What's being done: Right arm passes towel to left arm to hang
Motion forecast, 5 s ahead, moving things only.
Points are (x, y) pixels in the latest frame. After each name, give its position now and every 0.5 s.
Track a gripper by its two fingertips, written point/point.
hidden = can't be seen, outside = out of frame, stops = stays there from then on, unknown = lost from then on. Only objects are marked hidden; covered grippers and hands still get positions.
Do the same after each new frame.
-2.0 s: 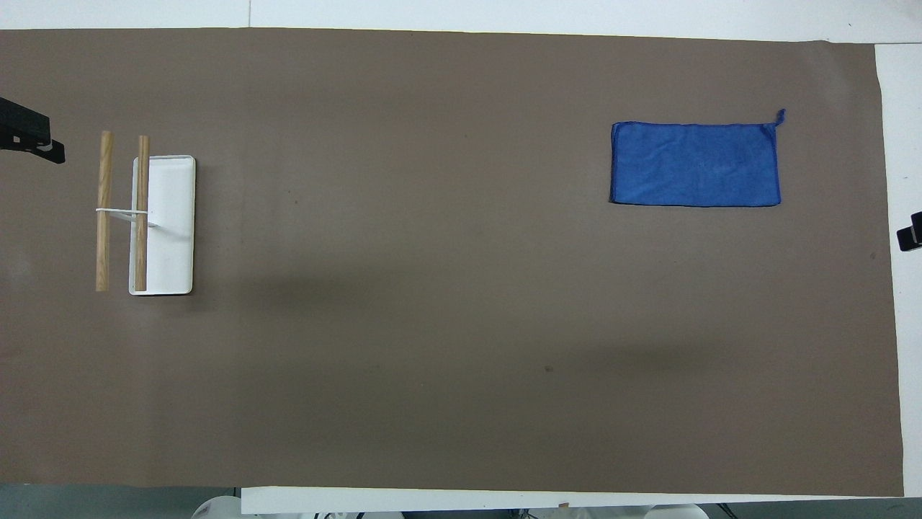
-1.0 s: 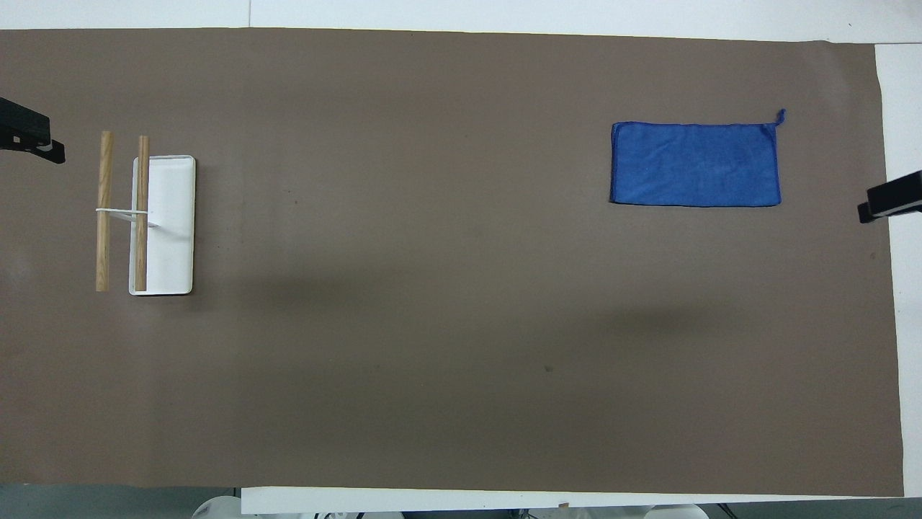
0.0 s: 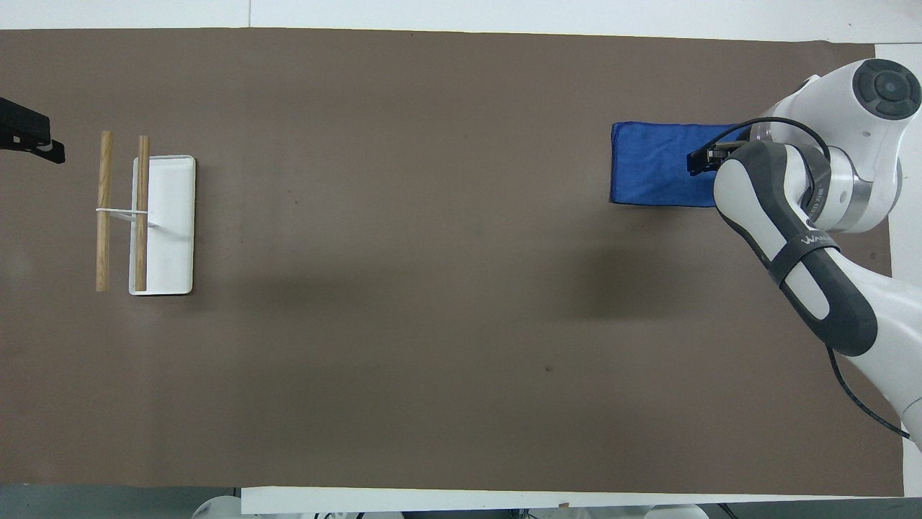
blue towel: (696, 164) (696, 164) (696, 164) (696, 164) (691, 171) (667, 179) (585, 206) (492, 216) (415, 228) (386, 237) (385, 238)
robot's left gripper: (50, 155)/outside (50, 154)/outside (50, 154)/outside (53, 163)/outside (49, 165)/outside (45, 171)/outside (48, 154)/outside (170, 113)/(117, 172) (260, 104)/(227, 169) (321, 154)/(293, 211) (350, 180)/(328, 228)
robot's right gripper: (744, 169)/(693, 171) (734, 172)/(689, 176) (727, 175)/(683, 180) (718, 179)/(683, 184) (702, 182)/(697, 183) (698, 184)/(693, 184) (602, 200)/(597, 197) (511, 193)/(508, 188) (409, 210)/(406, 204) (401, 212)/(397, 206) (397, 214)/(393, 208)

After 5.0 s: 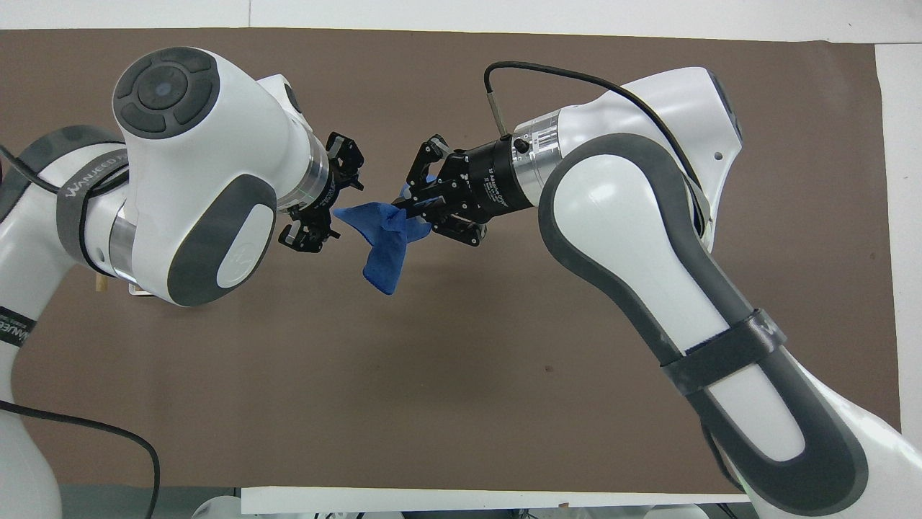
blue towel: (385, 238) (385, 238) (384, 238) (358, 233) (323, 189) (236, 192) (184, 179) (126, 180) (109, 183) (115, 185) (135, 185)
robot's left gripper: (351, 183)/(330, 228) (354, 203)/(346, 220) (350, 211)/(349, 212) (346, 205)/(345, 207) (287, 152)/(287, 154) (181, 148)/(180, 150) (72, 135)/(71, 136) (2, 161)/(2, 163) outside (28, 196)/(23, 202) outside
robot's right gripper: (397, 214)/(393, 208) (397, 214)/(394, 208) (397, 214)/(394, 207) (405, 229)/(378, 184) (506, 182)/(456, 149) (643, 149)/(582, 144) (858, 184)/(778, 176) (921, 200)/(829, 191) outside/(860, 198) stops

